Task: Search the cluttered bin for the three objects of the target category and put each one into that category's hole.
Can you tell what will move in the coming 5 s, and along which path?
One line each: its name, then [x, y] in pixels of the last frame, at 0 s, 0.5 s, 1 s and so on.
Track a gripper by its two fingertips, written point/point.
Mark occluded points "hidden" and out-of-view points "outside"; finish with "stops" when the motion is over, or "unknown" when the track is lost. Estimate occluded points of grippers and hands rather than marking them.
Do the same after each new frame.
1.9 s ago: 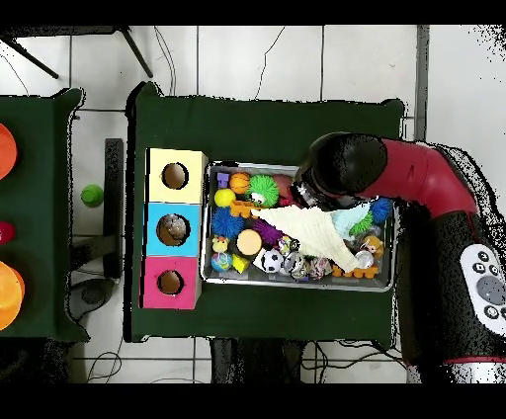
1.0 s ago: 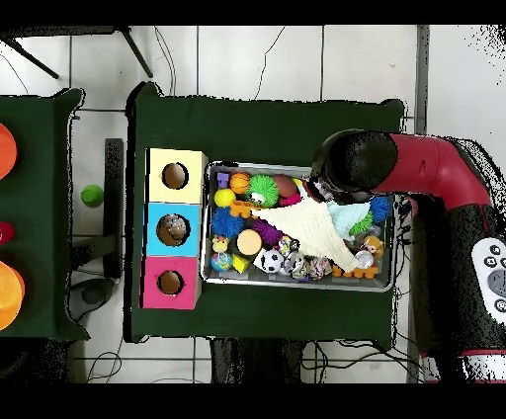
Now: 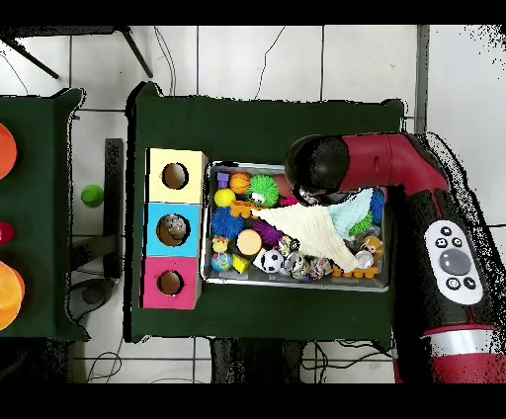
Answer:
gripper: [312, 195]/[323, 182] [315, 196]/[326, 182] [313, 201]/[323, 188] [314, 215]/[324, 202] [323, 222]/[333, 210] [326, 226]/[336, 214] [321, 228]/[331, 216] [314, 217]/[324, 204] [306, 219]/[315, 206] [299, 222]/[308, 210] [300, 219]/[309, 206]

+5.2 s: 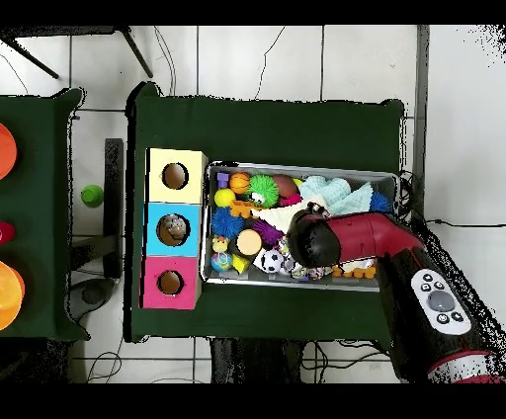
cream cloth: [310, 231] [310, 234] [310, 236] [309, 237] [307, 237] [297, 237] [276, 234] [261, 234] [248, 235] [241, 235] [239, 235]
light blue cloth: [335, 206] [334, 206] [334, 206] [334, 206] [333, 206] [331, 207] [326, 209] [312, 211] [300, 212] stops
gripper: [302, 221]/[311, 209] [304, 237]/[312, 225] [303, 236]/[310, 224] [305, 231]/[305, 231] [303, 231]/[303, 231] [296, 233]/[296, 233] [276, 233]/[276, 233] [254, 230]/[254, 230] [235, 231]/[235, 231] [225, 233]/[225, 233] [217, 243]/[225, 230]

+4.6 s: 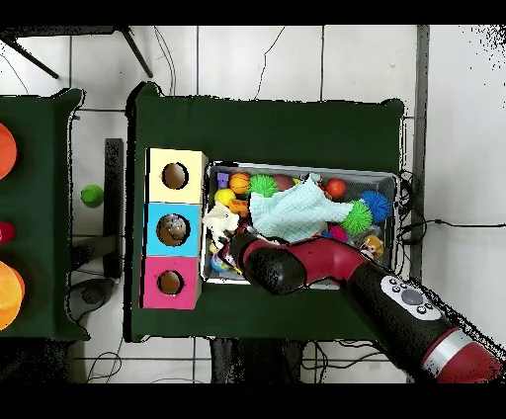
gripper: [223, 234]/[224, 233] [216, 243]/[225, 230] [218, 247]/[225, 233] [233, 246]/[240, 232] [245, 237]/[253, 224] [262, 236]/[270, 223] [279, 238]/[287, 225] [296, 236]/[302, 221] [308, 233]/[313, 218] [334, 222]/[342, 207] [358, 204]/[367, 190]

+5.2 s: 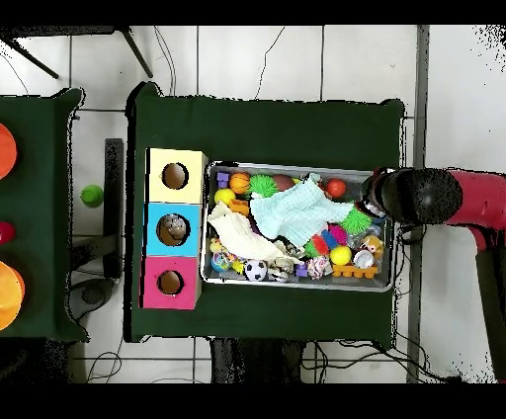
gripper: [363, 199]/[371, 184] [350, 192]/[357, 177] [344, 194]/[351, 180] [351, 204]/[357, 189] [350, 220]/[355, 205] [354, 228]/[359, 213] [357, 233]/[362, 219] [354, 239]/[358, 225] [356, 245]/[360, 231] stops

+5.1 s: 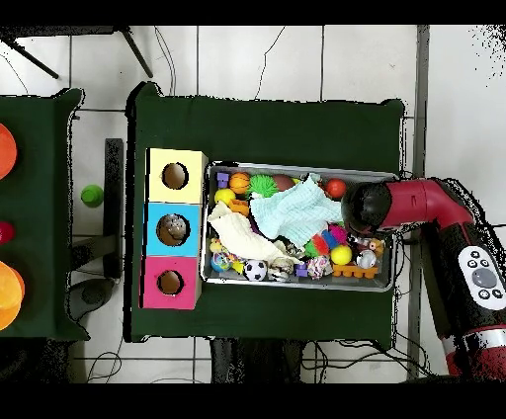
crushed clear plastic bottle: [361, 240] [360, 239] [360, 238] [361, 239] [361, 238] [348, 237] [315, 234] [266, 229] hidden hidden hidden
gripper: [359, 243]/[363, 229] [360, 234]/[360, 234] [358, 234]/[358, 234] [365, 237]/[366, 237] [380, 243]/[380, 243] [370, 247]/[370, 247] [337, 244]/[337, 243] [284, 235]/[284, 235] [234, 236]/[234, 236] [185, 232]/[185, 232] [164, 222]/[164, 222]

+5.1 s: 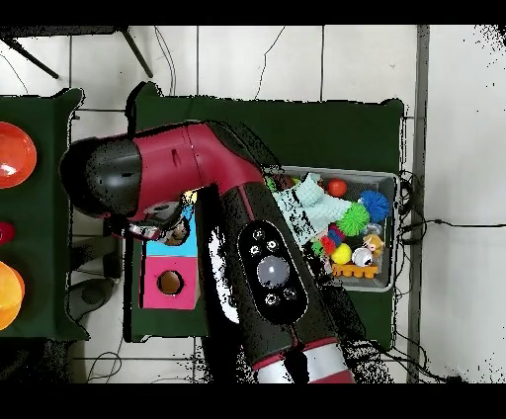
gripper: [165, 221]/[165, 221] [189, 217]/[189, 217] [197, 220]/[197, 220] [193, 226]/[193, 226] [195, 228]/[195, 228] [194, 224]/[194, 224] [187, 233]/[187, 233] [180, 241]/[180, 241] [177, 241]/[177, 241] [174, 244]/[182, 229] [175, 244]/[183, 229]

